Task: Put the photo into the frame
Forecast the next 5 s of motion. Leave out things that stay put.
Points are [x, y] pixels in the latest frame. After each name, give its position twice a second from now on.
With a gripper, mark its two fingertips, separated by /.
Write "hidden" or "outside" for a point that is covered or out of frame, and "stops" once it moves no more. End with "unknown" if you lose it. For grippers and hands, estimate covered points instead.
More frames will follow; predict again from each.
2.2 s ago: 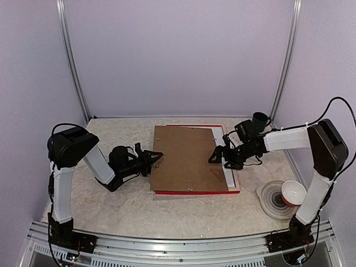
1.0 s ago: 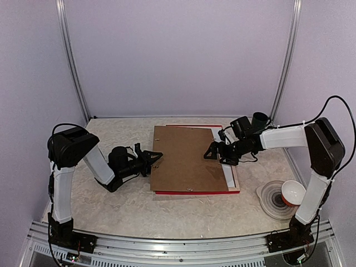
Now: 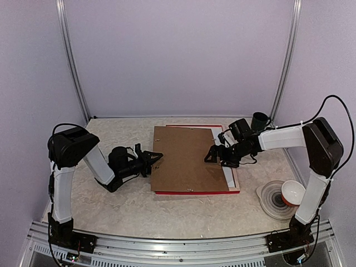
robot's right gripper: [205, 161]/[221, 165] [203, 157]/[219, 162] [203, 154]/[219, 158] [203, 139]/[219, 144] [200, 135]/[216, 139] [198, 136]/[213, 140] [198, 133]/[213, 138] [196, 133]/[211, 137] [197, 135]/[212, 139] [199, 136]/[213, 140] [197, 134]/[211, 138]

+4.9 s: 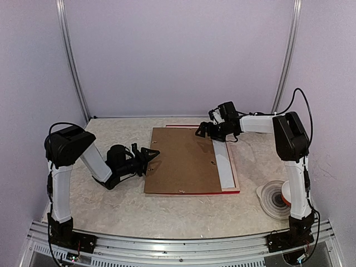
robot's left gripper: [156, 163]/[159, 153] [156, 163]/[159, 153] [156, 163]/[159, 153] [156, 163]/[159, 152] [156, 163]/[160, 153] [156, 163]/[160, 153] [156, 163]/[160, 153] [153, 163]/[158, 153] [149, 164]/[156, 154] [143, 157]/[154, 144] [143, 154]/[155, 143]
robot's right gripper: [197, 134]/[211, 138] [197, 133]/[212, 136] [197, 137]/[212, 140] [198, 138]/[212, 142] [198, 139]/[214, 141] [196, 139]/[212, 140] [195, 139]/[211, 140] [197, 142]/[213, 143] [204, 142]/[220, 143] [223, 143]/[239, 147] [226, 142]/[241, 147]

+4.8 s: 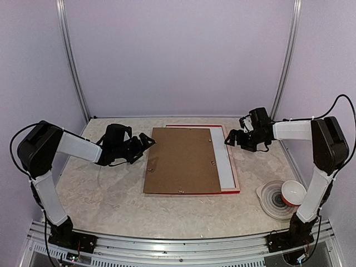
brown backing board: [181, 160] [182, 160] [183, 160] [185, 160] [189, 159] [192, 158] [194, 157] [196, 157] stops
robot's left gripper: [142, 154]/[154, 142] [146, 158]/[155, 150] [150, 155]/[153, 153] [152, 155]/[154, 154] [156, 153]/[158, 152] [160, 152]/[161, 151] [162, 152]/[163, 151] [164, 151]/[166, 150] [165, 152]/[169, 148] [160, 151]/[172, 142] [150, 156]/[166, 147]
robot's right gripper: [226, 142]/[241, 147] [223, 141]/[238, 146] [221, 142]/[236, 147] [220, 141]/[234, 147] [219, 141]/[233, 146] [219, 141]/[232, 146] [218, 141]/[231, 147] [218, 141]/[231, 147] [218, 141]/[231, 147] [218, 142]/[231, 148] [228, 145]/[242, 150]

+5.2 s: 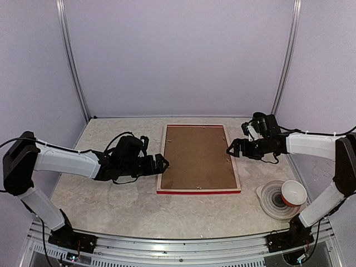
robot's left gripper: [149, 168]/[168, 164] [145, 181]/[166, 183] [145, 184]/[166, 188] [145, 188]/[166, 192] [147, 188]/[167, 192] [149, 186]/[167, 189] [150, 185]/[167, 187] [151, 185]/[168, 187] [149, 187]/[166, 189] [151, 185]/[168, 188] [153, 185]/[169, 186]
robot's right gripper: [227, 152]/[243, 154] [228, 173]/[246, 172] [228, 181]/[246, 179] stops

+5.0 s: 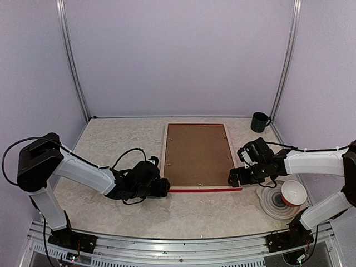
brown backing board: [199, 155] [199, 155] [199, 155] [199, 155] [199, 155] [199, 155] [198, 156] [196, 163] [193, 176] [192, 180] [192, 180]
red wooden picture frame: [199, 156] [199, 156] [199, 156] [199, 156] [199, 156] [199, 156] [198, 157] [196, 164] [193, 178] [192, 182] [192, 182]
robot's left gripper: [153, 185]/[169, 186] [152, 184]/[168, 185] [145, 177]/[160, 177] [148, 162]/[162, 159] [157, 151]/[171, 148] [160, 154]/[169, 152] [161, 156]/[169, 154] [159, 165]/[167, 163] [152, 182]/[161, 181] [153, 150]/[165, 149] [149, 157]/[161, 158]
robot's right gripper: [228, 181]/[247, 179] [229, 185]/[249, 181] [225, 175]/[245, 172] [227, 155]/[245, 155] [224, 145]/[238, 147] [223, 145]/[234, 146] [221, 152]/[233, 153] [221, 161]/[232, 162] [218, 178]/[232, 179] [212, 159]/[229, 160] [215, 164]/[233, 164]

